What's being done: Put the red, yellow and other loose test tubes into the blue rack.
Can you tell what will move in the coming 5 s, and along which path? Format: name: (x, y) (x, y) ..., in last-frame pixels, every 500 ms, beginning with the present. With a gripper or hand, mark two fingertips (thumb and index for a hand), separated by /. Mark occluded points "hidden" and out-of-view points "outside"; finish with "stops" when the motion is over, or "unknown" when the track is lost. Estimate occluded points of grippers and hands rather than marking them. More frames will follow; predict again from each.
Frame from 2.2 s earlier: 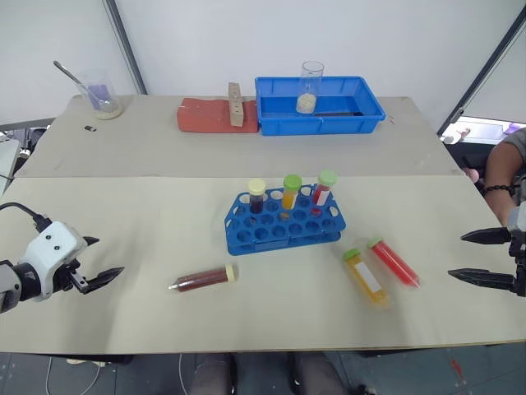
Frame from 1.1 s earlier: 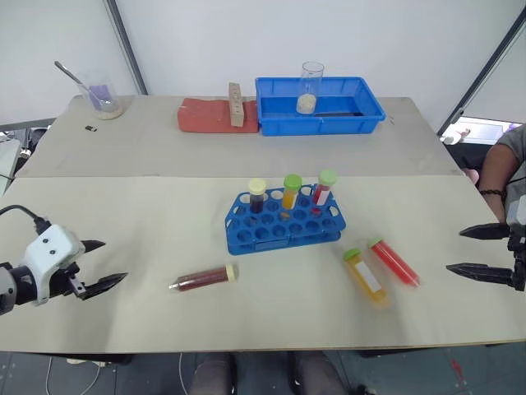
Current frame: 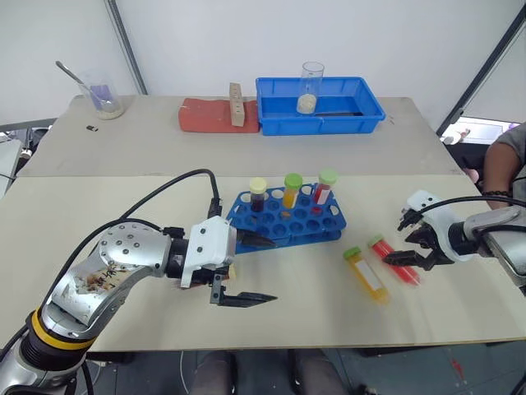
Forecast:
red test tube with green cap: (394, 263) (396, 257) (385, 232) (356, 201) (333, 199) (330, 197) (327, 196) (327, 200) (330, 211) stops
left gripper: (277, 245)/(278, 298) (283, 248)/(283, 301) (273, 236)/(277, 285) (252, 215)/(262, 261) (254, 219)/(258, 267) (255, 217)/(260, 264) (255, 215)/(261, 260) (256, 214)/(261, 260) (256, 214)/(261, 261) (254, 224)/(258, 274) (259, 247)/(259, 300)
right gripper: (398, 230)/(382, 260) (392, 235)/(383, 260) (382, 223)/(372, 237) (358, 193)/(344, 205) (338, 192)/(322, 201) (336, 191)/(320, 199) (333, 190)/(317, 197) (336, 192)/(316, 198) (345, 198)/(317, 204) (366, 213)/(339, 231) (382, 244)/(358, 258)

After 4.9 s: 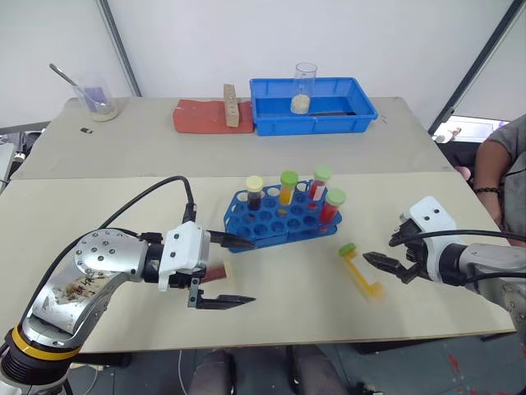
yellow test tube with green cap: (362, 272) (362, 272) (364, 271) (346, 253) (305, 216) (292, 204) (293, 212) (293, 220) (293, 221) (295, 221) (300, 221)
left gripper: (256, 245)/(256, 299) (268, 253)/(268, 306) (269, 256)/(270, 309) (252, 243)/(258, 292) (227, 220)/(239, 264) (229, 217)/(240, 261) (231, 215)/(242, 259) (233, 214)/(244, 257) (221, 230)/(228, 272) (205, 253)/(208, 293) (210, 260)/(217, 289)
right gripper: (389, 244)/(362, 255) (355, 240)/(342, 269) (356, 248)/(347, 269) (344, 241)/(332, 253) (310, 207)/(295, 216) (301, 193)/(281, 201) (304, 200)/(278, 207) (306, 206)/(276, 213) (311, 226)/(285, 250) (314, 254)/(302, 294) (302, 265)/(298, 312)
human hand: (502, 227)/(498, 230) (502, 227)/(498, 230) outside outside (499, 216)/(493, 220) (495, 202)/(488, 208) (499, 208)/(493, 215) (503, 213)/(498, 221) (505, 214)/(499, 222) (508, 215)/(502, 224) (517, 220)/(509, 228)

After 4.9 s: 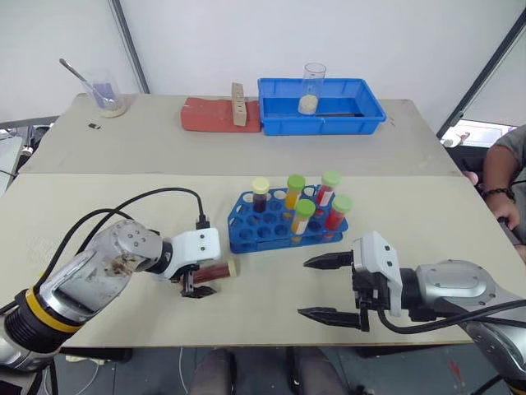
dark brown test tube with cream cap: (206, 273) (204, 273) (221, 250) (243, 223) (261, 197) (273, 211) (274, 210) (270, 212) (266, 216) (263, 225) (263, 225)
left gripper: (210, 259)/(217, 291) (214, 263)/(218, 280) (227, 239)/(233, 253) (247, 210)/(256, 223) (261, 183)/(274, 194) (276, 200)/(284, 210) (277, 199)/(285, 209) (270, 201)/(280, 211) (262, 207)/(276, 216) (235, 215)/(256, 242) (209, 221)/(228, 255)
right gripper: (302, 264)/(298, 310) (301, 271)/(298, 318) (307, 259)/(302, 306) (315, 245)/(307, 291) (321, 235)/(311, 280) (321, 235)/(310, 278) (322, 234)/(309, 277) (322, 231)/(308, 273) (322, 226)/(307, 269) (332, 230)/(318, 271) (344, 240)/(333, 280)

